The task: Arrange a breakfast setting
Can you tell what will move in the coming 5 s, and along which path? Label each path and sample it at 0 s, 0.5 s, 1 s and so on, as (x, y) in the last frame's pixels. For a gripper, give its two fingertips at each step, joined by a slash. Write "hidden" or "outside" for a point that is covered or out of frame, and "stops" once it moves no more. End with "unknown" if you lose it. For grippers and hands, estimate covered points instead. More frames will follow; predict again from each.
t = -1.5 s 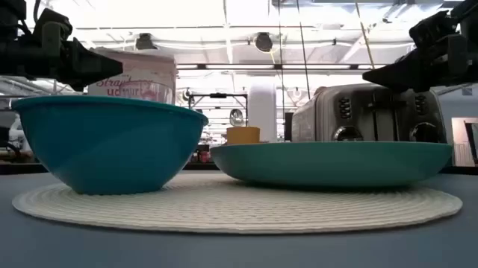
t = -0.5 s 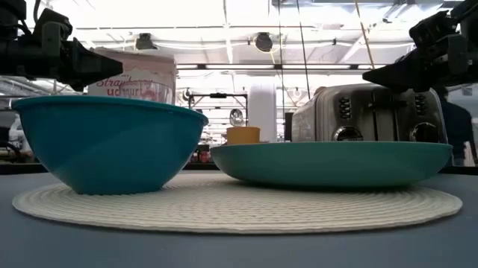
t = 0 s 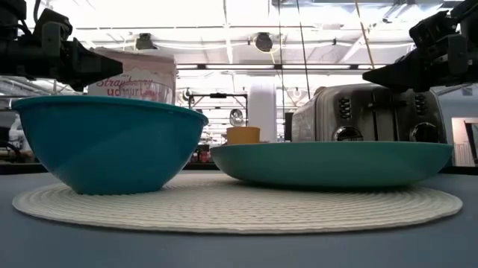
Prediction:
robot's left gripper: (124, 71)/(122, 67) (124, 71)/(123, 67) (124, 70)/(123, 65) (121, 79)/(124, 69) (119, 77)/(124, 59) (114, 29)/(112, 5) (138, 2)/outside (147, 23)/(157, 20) (142, 52)/(151, 54) (139, 71)/(147, 73) (133, 90)/(140, 93)

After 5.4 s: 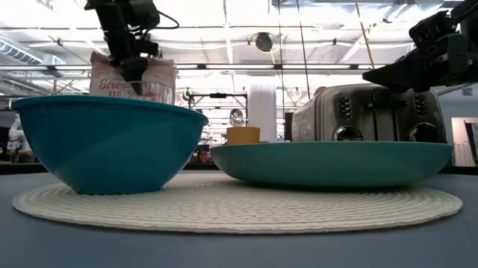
pink strawberry yogurt cereal box: (132, 113) (133, 114) (130, 112) (130, 109) (134, 98) (134, 73) (154, 45) (174, 20) (193, 8) (215, 1) (235, 2)
robot's left gripper: (134, 96)/(139, 99) (136, 97)/(138, 99) (133, 89)/(134, 90) (133, 86)/(133, 86) (134, 75)/(134, 75) (129, 52)/(129, 52) (135, 30)/(135, 30) outside outside outside outside
robot's right gripper: (364, 84)/(364, 84) (364, 84)/(364, 84) (364, 84)/(364, 84) (364, 84)/(364, 84) (362, 64)/(361, 64) (360, 50)/(357, 61) (362, 41)/(356, 65) (362, 26)/(354, 53) (337, 26)/(333, 48) (330, 10)/(323, 36) outside/(304, 28)

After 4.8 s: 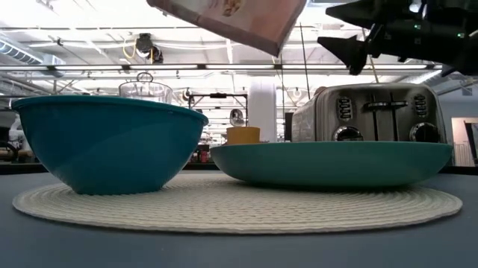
pink strawberry yogurt cereal box: (231, 2) (241, 2) (245, 1) (246, 1) (247, 0) (249, 0) (263, 0) (282, 0) (299, 0) (313, 0) (307, 0)
robot's left gripper: outside outside outside outside outside outside outside outside outside (134, 32)/(126, 18) (134, 38)/(127, 24)
robot's right gripper: (322, 9)/(314, 37) outside/(293, 25) outside/(277, 24) (281, 1)/(277, 20) outside/(277, 19) outside/(279, 15) outside/(294, 7) outside/(305, 5) outside/(317, 3) outside/(337, 3) outside

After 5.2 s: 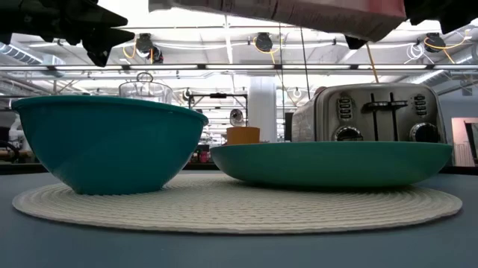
pink strawberry yogurt cereal box: (288, 0) (270, 4) (271, 2) (269, 2) (263, 20) (263, 19) (264, 10) (262, 8) (261, 27) (262, 26) (260, 14)
robot's right gripper: outside/(338, 3) outside/(335, 21) outside outside/(334, 24) (359, 7)/(335, 31) outside/(333, 15) (355, 6)/(332, 30) (358, 9)/(334, 32) (354, 4)/(331, 27) (356, 6)/(332, 29) outside/(330, 23)

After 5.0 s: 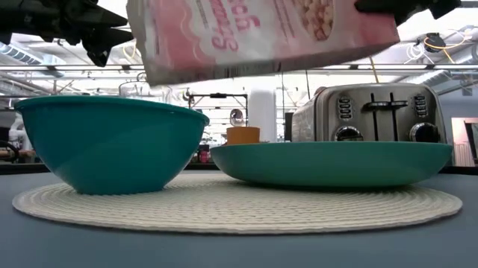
pink strawberry yogurt cereal box: (260, 14) (261, 11) (262, 8) (263, 8) (264, 14) (267, 24) (266, 24) (265, 24) (264, 25) (264, 23) (263, 18)

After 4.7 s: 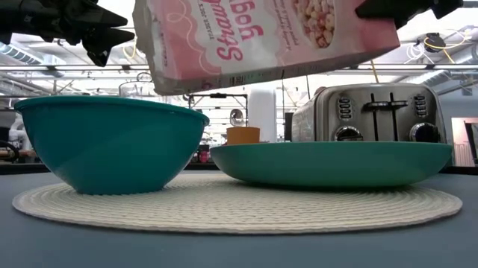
pink strawberry yogurt cereal box: (264, 22) (263, 16) (263, 11) (265, 22) (266, 25) (266, 23) (266, 17) (266, 12) (265, 13) (266, 24) (263, 16)
robot's right gripper: (355, 4)/(332, 26) (357, 8)/(335, 30) (355, 1)/(332, 24) (357, 5)/(334, 28) outside/(332, 22) (355, 3)/(333, 26) (356, 3)/(333, 26) outside/(332, 15) (362, 10)/(338, 32) (358, 2)/(334, 25) (360, 5)/(335, 27)

